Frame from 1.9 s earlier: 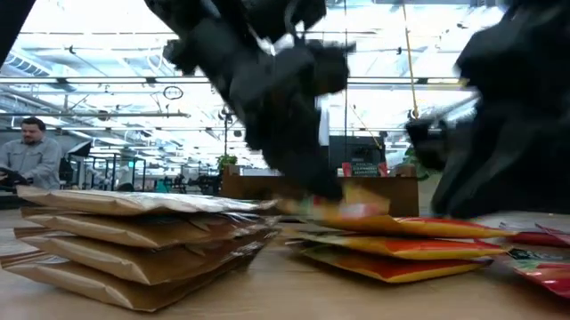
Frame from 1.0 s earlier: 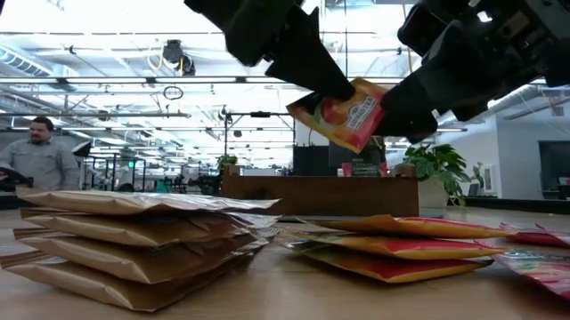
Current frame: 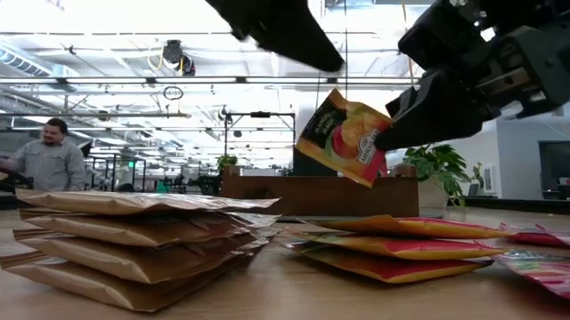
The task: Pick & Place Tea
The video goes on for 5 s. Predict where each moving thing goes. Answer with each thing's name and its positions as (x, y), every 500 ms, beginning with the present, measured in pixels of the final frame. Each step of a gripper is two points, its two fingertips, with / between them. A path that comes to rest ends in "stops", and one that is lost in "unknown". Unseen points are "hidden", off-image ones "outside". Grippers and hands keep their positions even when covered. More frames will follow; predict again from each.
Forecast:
orange mango tea packet: (346, 137) (352, 99) (353, 78) (332, 88) (312, 97) (302, 103) (308, 103) (313, 102) (314, 102) (313, 101) (309, 120)
robot's left gripper: (338, 63)/(342, 65) (308, 90)/(314, 82) (319, 86)/(327, 79) (321, 84)/(321, 84) (270, 98)/(270, 98) (271, 101)/(271, 101) (282, 98)/(282, 98) (286, 99)/(286, 99) (286, 98)/(286, 98) (235, 61)/(233, 60) (212, 93)/(213, 96)
robot's right gripper: (369, 147)/(368, 148) (375, 113)/(374, 113) (376, 98)/(375, 98) (376, 97)/(375, 97) (376, 100)/(365, 103) (320, 56)/(314, 65) (310, 58)/(305, 69) (298, 66)/(294, 75) (295, 68)/(295, 68) (302, 66)/(302, 66) (319, 73)/(319, 73)

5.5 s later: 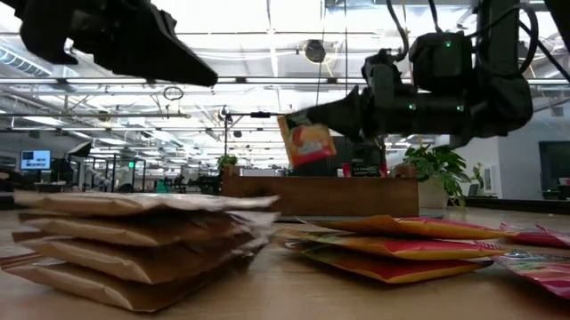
orange mango tea packet: (306, 139) (310, 153) (314, 168) (318, 182) (317, 184) stops
robot's left gripper: (219, 81)/(219, 81) (217, 79)/(217, 79) (217, 79)/(216, 80) (216, 80)/(215, 80) (216, 81)/(214, 81) (213, 85)/(211, 85) (202, 116)/(199, 116) (180, 119)/(174, 117) (94, 85)/(78, 79) (92, 106)/(68, 98) (110, 153)/(91, 152)
robot's right gripper: (305, 114)/(305, 114) (306, 137)/(306, 137) (308, 156)/(308, 156) (307, 134)/(310, 137) (324, 111)/(323, 114) (384, 87)/(384, 88) (406, 82)/(405, 82) (409, 59)/(409, 59) (297, 112)/(296, 112) (290, 92)/(289, 94) (276, 115)/(262, 139)

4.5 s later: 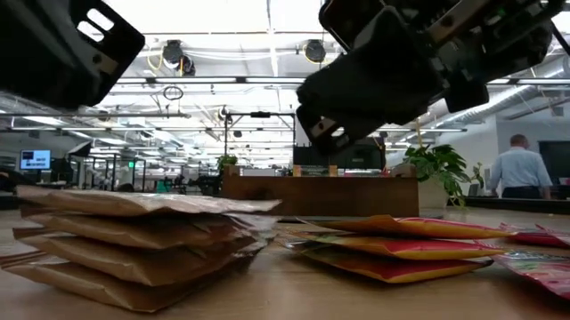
beige tea packet: (148, 203) (148, 203) (148, 203) (172, 203) (183, 204) (196, 210) (248, 235) (249, 234) (254, 234) stops
beige tea packet: (146, 227) (146, 227) (146, 227) (158, 229) (162, 230) (179, 236) (244, 257) (240, 252) (246, 249) stops
beige tea packet: (143, 252) (143, 252) (143, 252) (153, 257) (157, 259) (158, 260) (162, 262) (155, 253) (159, 246) (159, 246) (164, 247)
beige tea packet: (134, 275) (134, 275) (134, 275) (141, 279) (143, 281) (140, 279) (123, 269) (116, 261) stops
orange mango tea packet: (406, 227) (406, 227) (406, 227) (406, 227) (406, 227) (404, 226) (395, 225) stops
orange mango tea packet: (398, 245) (398, 245) (398, 245) (398, 245) (398, 245) (406, 243) (434, 237) (426, 249) stops
orange mango tea packet: (393, 263) (393, 263) (393, 263) (393, 263) (393, 263) (404, 263) (445, 263) (438, 267) stops
red strawberry tea packet: (547, 270) (547, 270) (547, 270) (547, 270) (547, 270) (548, 265) (555, 248) (560, 264) (561, 272) stops
robot's left gripper: (92, 106)/(68, 98) (110, 153)/(91, 152) (127, 192)/(116, 195) (165, 210)/(159, 213) (193, 117)/(185, 114) (151, 205)/(138, 206) (228, 254)/(223, 259) (234, 251)/(231, 256) (238, 260)/(236, 265) (235, 260)/(233, 265) (234, 258)/(231, 264)
robot's right gripper: (290, 92)/(289, 94) (276, 115)/(262, 139) (255, 167)/(245, 199) (263, 184)/(254, 213) (257, 186)/(250, 213) (296, 189)/(282, 226) (333, 238)/(317, 268) (334, 260)/(320, 282) (311, 257)/(310, 257) (291, 191)/(289, 195) (318, 225)/(315, 241)

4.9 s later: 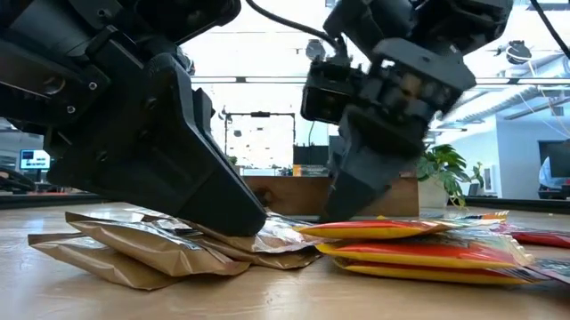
beige tea packet: (252, 232) (270, 233) (275, 227) (277, 211) (268, 227) (267, 236) (285, 242) (287, 240) (287, 186) (287, 133) (273, 68)
beige tea packet: (246, 249) (264, 247) (268, 245) (267, 241) (267, 237) (267, 236) hidden hidden hidden hidden (287, 230)
beige tea packet: (159, 246) (185, 249) (200, 247) (184, 244) (170, 244) (169, 244) (160, 244) (166, 242) (174, 241) (182, 241) (189, 241)
beige tea packet: (118, 258) (120, 255) (126, 252) (107, 250) (90, 251) (88, 252) (77, 252) stops
orange mango tea packet: (395, 228) (395, 228) (393, 228) (394, 228) (395, 228) (396, 228) (414, 228) (442, 229) stops
robot's left gripper: (234, 259)/(231, 265) (260, 266)/(259, 272) (269, 270)/(269, 277) (271, 232)/(270, 238) outside (297, 217)/(297, 219) (295, 258)/(296, 263) (298, 265)/(300, 270) (291, 248)/(291, 254) (226, 117)/(221, 118) (145, 134)/(139, 137)
robot's right gripper: (317, 224)/(313, 235) (314, 239)/(310, 256) (317, 249)/(313, 256) (298, 197)/(298, 197) (309, 131)/(309, 131) (325, 188)/(319, 196) (320, 237)/(312, 252) (324, 257)/(321, 260) (314, 237)/(314, 237) (316, 160)/(316, 160) (295, 61)/(295, 61)

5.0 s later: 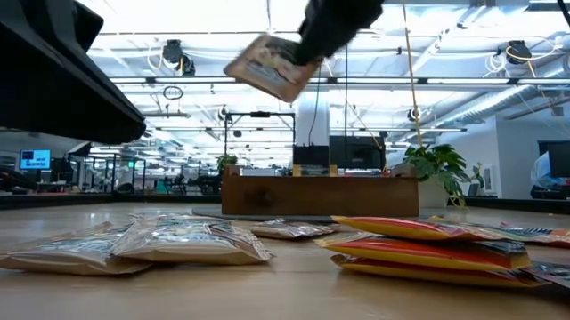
beige tea packet: (273, 68) (266, 68) (265, 156) (263, 173) (262, 181) (262, 186) stops
robot's left gripper: (145, 134)/(139, 137) (139, 147)/(134, 151) (129, 156)/(124, 160) (118, 154)/(112, 158) (119, 154)/(113, 158) (119, 154)/(112, 158) (118, 157)/(112, 161) (120, 160)/(114, 164) (288, 109)/(288, 108) (458, 32)/(465, 24) outside
robot's right gripper: (295, 61)/(295, 61) (281, 65)/(281, 65) (274, 147)/(274, 147) (271, 164)/(271, 164) (266, 170)/(265, 169) (268, 169)/(269, 164) (274, 132)/(275, 129) outside (446, 22)/(446, 22) (557, 102)/(557, 102) outside

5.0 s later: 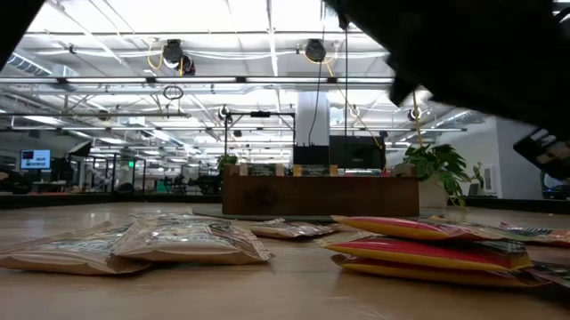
red strawberry tea packet: (543, 236) (543, 236) (543, 236) (543, 236) hidden hidden (559, 215) (554, 210) (497, 149) (439, 140) (380, 130)
robot's left gripper: outside (564, 192)/outside (544, 230)/(552, 233) (546, 237)/(554, 240) (560, 241)/(568, 244) (552, 237)/(560, 239) (522, 211)/(528, 215) (295, 110)/(295, 113) (204, 151)/(203, 153) (215, 136)/(211, 136) (228, 139)/(225, 140)
robot's right gripper: outside outside outside outside outside outside outside outside (508, 135)/(508, 135) (415, 95)/(415, 95) (389, 125)/(389, 125)

